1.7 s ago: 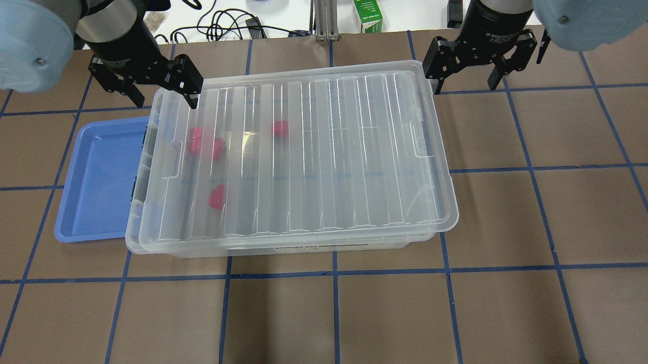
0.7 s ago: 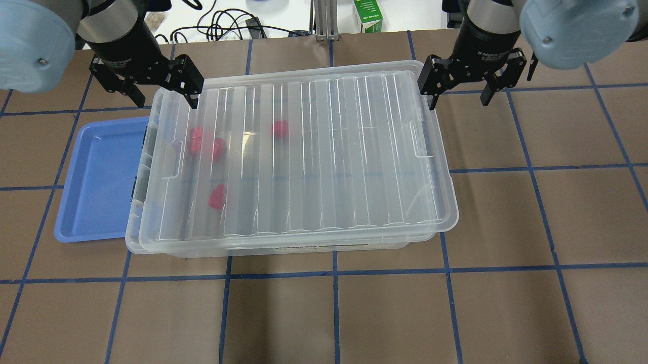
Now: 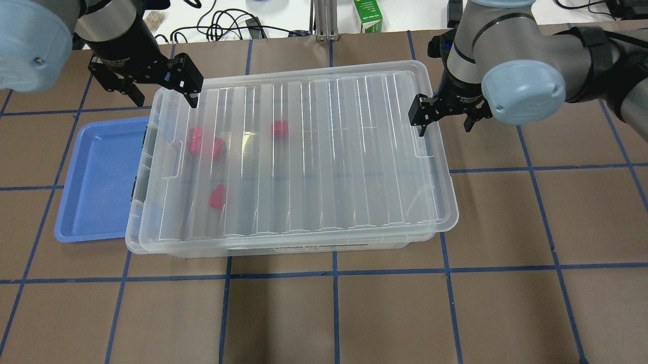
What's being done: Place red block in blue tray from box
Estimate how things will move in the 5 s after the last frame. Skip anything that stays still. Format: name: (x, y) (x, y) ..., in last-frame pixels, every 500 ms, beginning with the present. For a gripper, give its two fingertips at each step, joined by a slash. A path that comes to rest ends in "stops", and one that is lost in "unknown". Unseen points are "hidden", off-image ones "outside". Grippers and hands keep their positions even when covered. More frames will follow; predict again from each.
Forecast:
clear plastic box lid: (298, 156) (304, 154) (328, 153) (349, 152) (378, 151) (384, 151) (389, 151) stops
robot's left gripper: (143, 105)/(193, 106) (143, 106)/(192, 106) (143, 106)/(192, 107) (143, 105)/(192, 106) (143, 106)/(192, 107) (141, 104)/(190, 105) (140, 104)/(189, 104) (141, 106)/(190, 107) (145, 130)/(188, 134) (168, 162)/(204, 165) (183, 170)/(218, 173)
robot's right gripper: (423, 131)/(465, 128) (434, 136)/(476, 131) (456, 133)/(500, 125) (488, 133)/(534, 125) (511, 133)/(557, 126) (518, 134)/(564, 125) (524, 135)/(570, 125) (527, 127)/(576, 117) (506, 107)/(559, 98) (457, 105)/(511, 105) (454, 102)/(508, 104)

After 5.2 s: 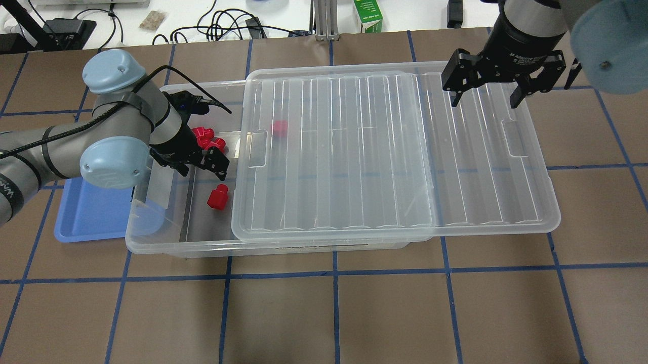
clear plastic box lid: (391, 151) (391, 151) (391, 151) (391, 151) (391, 151) (391, 151) (391, 151) (391, 151) (391, 151) (370, 151) (348, 153)
red block: (218, 197) (218, 197) (218, 197) (218, 197) (213, 192) (199, 169) (185, 146) (146, 151) (106, 157) (108, 169) (111, 175)
robot's left gripper: (187, 174)/(222, 178) (192, 186)/(227, 186) (196, 191)/(230, 191) (201, 203)/(233, 202) (211, 202)/(228, 202) (205, 180)/(218, 179) (177, 149)/(192, 149) (110, 146)/(125, 145) (98, 162)/(111, 161) (100, 181)/(115, 179) (76, 142)/(112, 141)
robot's right gripper: (455, 102)/(509, 103) (454, 103)/(508, 105) (454, 104)/(508, 106) (455, 105)/(509, 107) (455, 106)/(509, 108) (467, 104)/(521, 106) (546, 104)/(599, 105) (576, 142)/(626, 142) (554, 155)/(601, 156) (524, 151)/(570, 151) (495, 150)/(540, 149)

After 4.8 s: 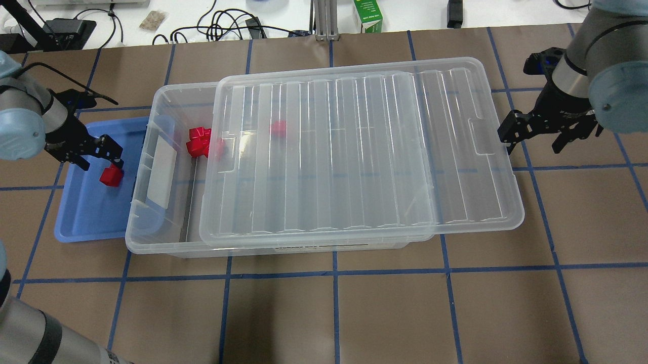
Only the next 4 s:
clear plastic box lid: (357, 152) (337, 153) (317, 155) (307, 156) (301, 156) (296, 157) stops
robot's left gripper: (89, 170)/(119, 168) (77, 111)/(119, 110) (136, 89)/(185, 91) (156, 103)/(206, 105) (152, 107)/(201, 107) (148, 108)/(197, 108) stops
robot's right gripper: (508, 150)/(553, 149) (481, 149)/(526, 148) (458, 149)/(503, 149) (447, 146)/(491, 146) (457, 115)/(508, 115) (442, 110)/(498, 113) stops

